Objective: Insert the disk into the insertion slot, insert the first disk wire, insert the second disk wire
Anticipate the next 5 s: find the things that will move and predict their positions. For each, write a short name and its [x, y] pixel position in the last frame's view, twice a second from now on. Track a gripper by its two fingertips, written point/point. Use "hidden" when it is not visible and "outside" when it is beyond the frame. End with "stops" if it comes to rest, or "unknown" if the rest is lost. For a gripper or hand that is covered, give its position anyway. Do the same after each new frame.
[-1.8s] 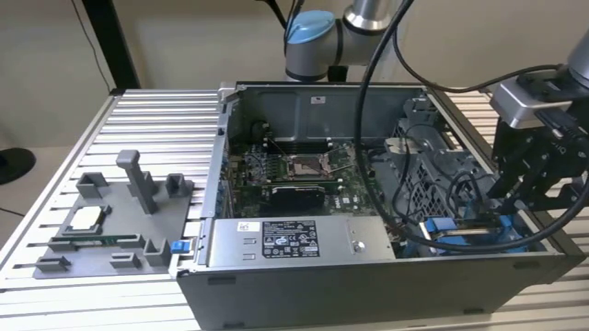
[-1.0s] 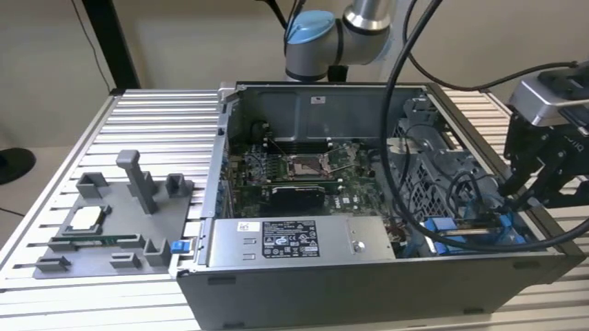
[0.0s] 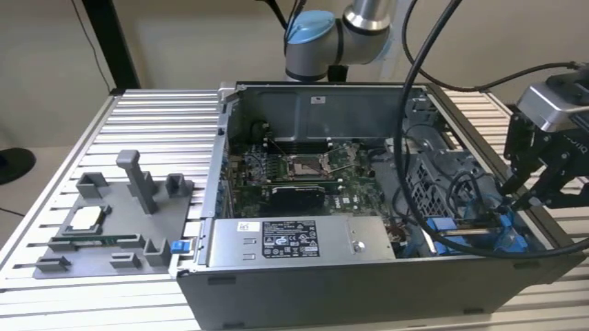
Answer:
gripper: [496, 168]/[540, 222] [492, 159]/[531, 213] [490, 156]/[527, 211] [501, 187]/[501, 187] [501, 187]/[501, 187] [503, 181]/[503, 181] [500, 177]/[500, 177] [496, 172]/[496, 172] [488, 171]/[488, 171] [477, 172]/[477, 172] [469, 177]/[469, 177]

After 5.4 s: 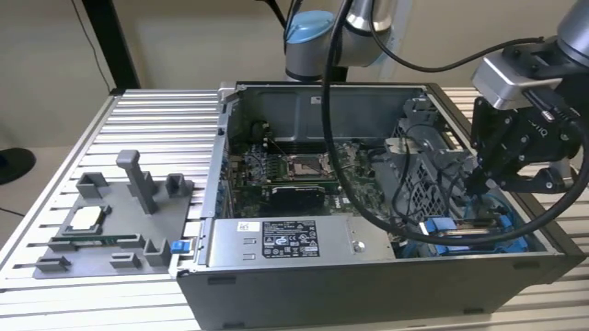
gripper: [473, 187]/[473, 187] [473, 193]/[473, 193] [475, 196]/[475, 196] [476, 198]/[476, 198] [477, 200]/[477, 200] [478, 201]/[478, 201] [475, 204]/[475, 204] [474, 209]/[474, 209] stops

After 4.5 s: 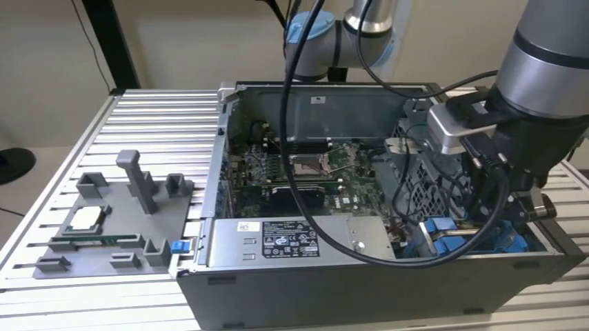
gripper: [473, 211]/[473, 211] [473, 211]/[473, 211] [474, 211]/[474, 211] [474, 211]/[474, 211] [473, 211]/[473, 211] [473, 212]/[473, 212] [472, 213]/[472, 213] [471, 214]/[471, 214] [469, 217]/[469, 217] [459, 181]/[495, 237] [467, 169]/[505, 225]

